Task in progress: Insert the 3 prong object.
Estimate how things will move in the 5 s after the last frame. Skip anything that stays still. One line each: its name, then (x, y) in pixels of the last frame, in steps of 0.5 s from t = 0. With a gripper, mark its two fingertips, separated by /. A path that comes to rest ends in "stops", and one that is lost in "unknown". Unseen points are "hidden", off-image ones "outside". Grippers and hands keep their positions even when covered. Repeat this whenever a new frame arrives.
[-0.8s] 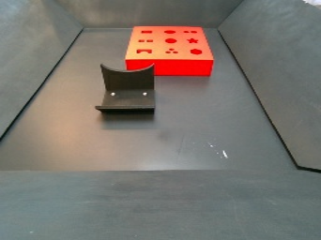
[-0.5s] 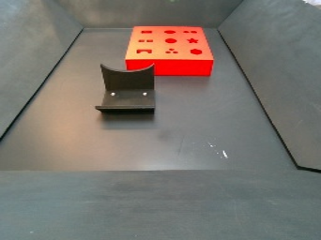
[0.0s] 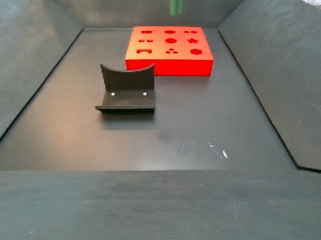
green three-prong peg: (176, 7) (166, 11) (169, 13) (175, 16) (176, 16) (176, 17) (172, 18) (169, 20) (171, 21) (173, 22) (173, 25)

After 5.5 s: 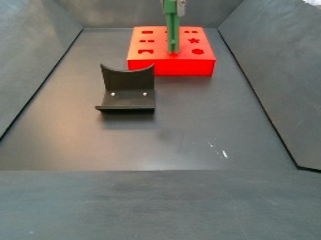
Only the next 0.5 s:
robot gripper: (164, 12)/(181, 15) (164, 19)/(179, 23)

